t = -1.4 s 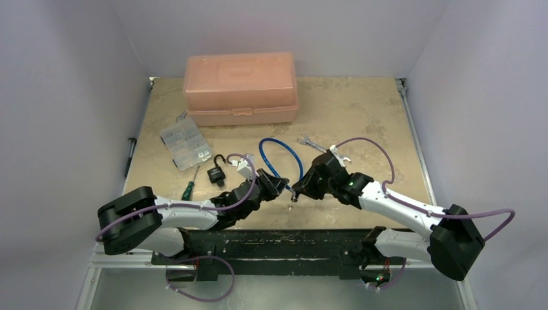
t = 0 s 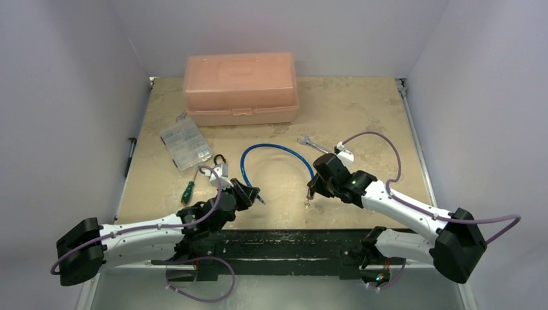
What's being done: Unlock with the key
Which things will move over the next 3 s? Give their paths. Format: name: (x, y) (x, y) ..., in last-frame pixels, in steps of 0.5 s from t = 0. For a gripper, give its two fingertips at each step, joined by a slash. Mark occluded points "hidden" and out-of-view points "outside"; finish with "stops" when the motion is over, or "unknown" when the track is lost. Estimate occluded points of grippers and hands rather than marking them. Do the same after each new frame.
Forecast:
small silver keys: (307, 204) (312, 204) (315, 205) (318, 207) (323, 204) (327, 205) (328, 205)
robot's left gripper: (255, 188)/(257, 187) (245, 200)/(247, 199) (244, 200)/(248, 198) (234, 201)/(253, 195) (229, 178)/(254, 176) (215, 157)/(245, 163) (207, 158)/(237, 165)
robot's right gripper: (311, 184)/(316, 186) (316, 186)/(322, 188) (311, 188)/(317, 190) (302, 185)/(325, 192) (304, 162)/(329, 169) (313, 148)/(339, 153) (324, 150)/(351, 153)

